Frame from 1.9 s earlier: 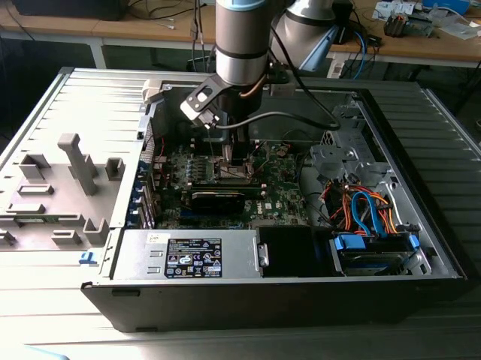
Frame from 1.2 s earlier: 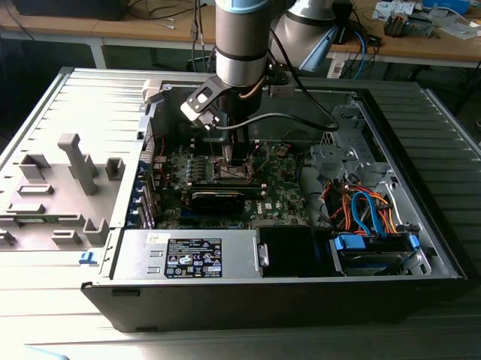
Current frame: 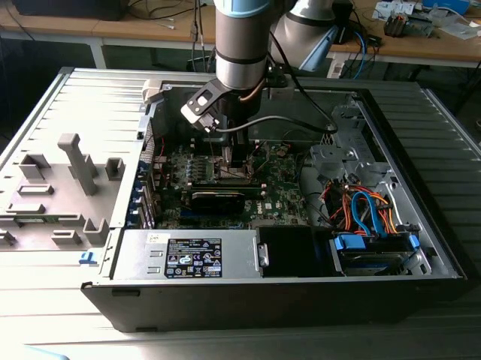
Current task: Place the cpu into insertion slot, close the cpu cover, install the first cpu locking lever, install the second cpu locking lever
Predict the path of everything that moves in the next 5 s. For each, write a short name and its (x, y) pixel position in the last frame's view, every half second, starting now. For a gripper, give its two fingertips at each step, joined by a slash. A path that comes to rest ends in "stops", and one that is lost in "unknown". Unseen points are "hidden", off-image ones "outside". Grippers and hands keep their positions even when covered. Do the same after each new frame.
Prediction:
gripper: (236, 166)/(234, 150) (236, 167)/(234, 151) (236, 168)/(234, 152) (236, 168)/(234, 153) (236, 171)/(234, 155) (236, 171)/(234, 156) (236, 172)/(234, 157) (235, 174)/(234, 158) (235, 175)/(234, 159) stops

